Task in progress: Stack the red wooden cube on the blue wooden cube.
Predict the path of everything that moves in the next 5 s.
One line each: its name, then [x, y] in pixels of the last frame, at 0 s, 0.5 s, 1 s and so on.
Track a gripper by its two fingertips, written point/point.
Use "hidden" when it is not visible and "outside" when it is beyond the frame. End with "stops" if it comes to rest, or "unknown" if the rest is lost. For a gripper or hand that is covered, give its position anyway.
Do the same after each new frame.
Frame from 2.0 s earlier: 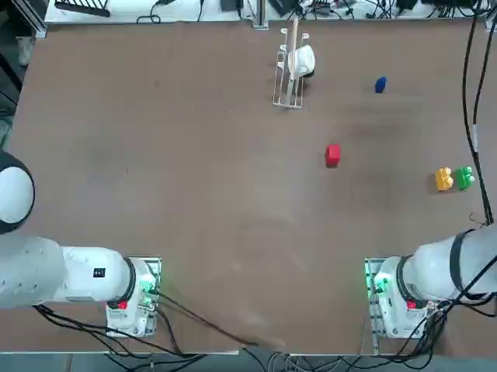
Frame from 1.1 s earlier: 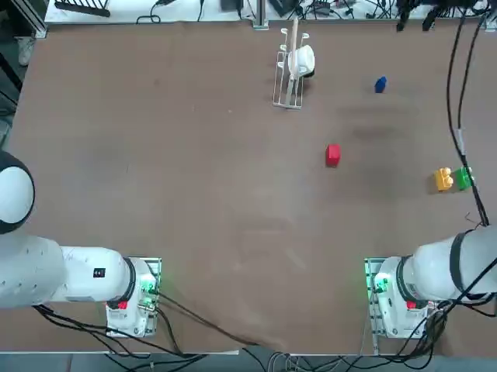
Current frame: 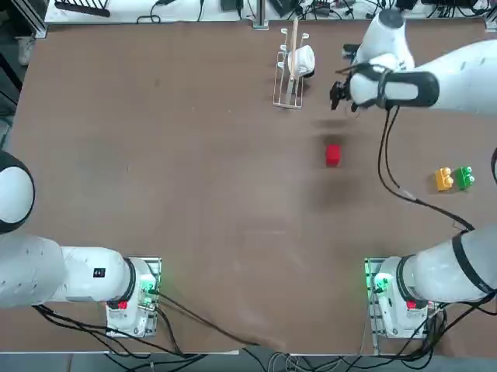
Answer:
red wooden cube: [333, 155] [333, 155] [333, 155] [333, 155] [333, 155] [333, 155] [333, 155] [336, 149] [349, 122] [362, 96] [374, 84]
right gripper: [333, 109]/[353, 111] [326, 127]/[346, 129] [325, 139]/[345, 142] [325, 141]/[344, 145] [324, 147]/[343, 151] [323, 153]/[341, 157] [323, 156]/[341, 159] [328, 150]/[343, 152] [341, 126]/[356, 126] [353, 101]/[370, 100] [366, 89]/[381, 87]

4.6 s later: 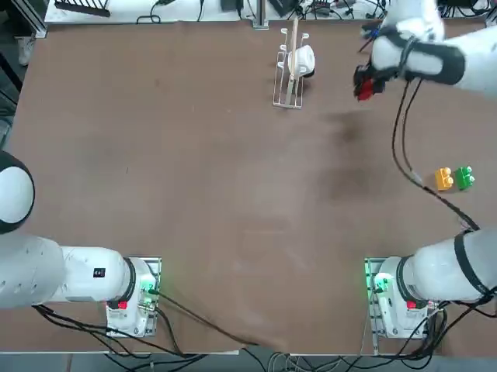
red wooden cube: [365, 90] [377, 82] [389, 74] [394, 69] [392, 68] [388, 70] [387, 72] stops
right gripper: [356, 95]/[374, 93] [369, 86]/[384, 86] [383, 77]/[394, 78] [388, 72]/[398, 73] [385, 72]/[396, 73] [381, 73]/[392, 75] [381, 75]/[391, 77] stops

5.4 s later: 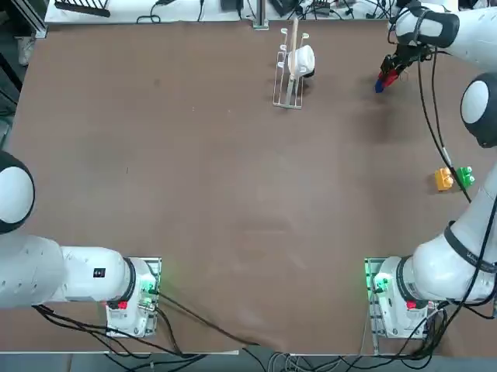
right gripper: [382, 79]/[393, 81] [382, 79]/[393, 81] [382, 79]/[393, 81] [381, 79]/[392, 80] [380, 80]/[392, 79] [379, 81]/[393, 79] [379, 81]/[393, 78] [378, 81]/[395, 78] [380, 74]/[398, 70] [390, 55]/[409, 48] [404, 30]/[425, 26]

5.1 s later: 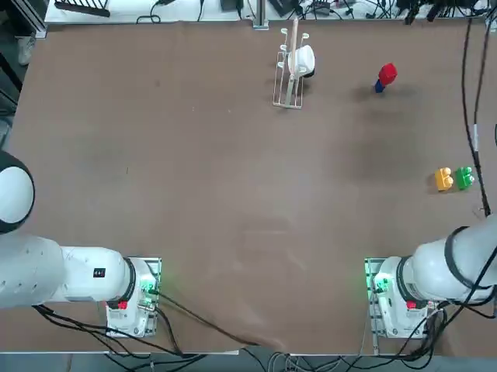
right gripper: [407, 24]/[429, 21] outside outside outside outside [412, 12]/[442, 13] [412, 13]/[442, 15] [411, 17]/[439, 18] [407, 24]/[434, 25] [403, 31]/[428, 31] [398, 38]/[422, 37]

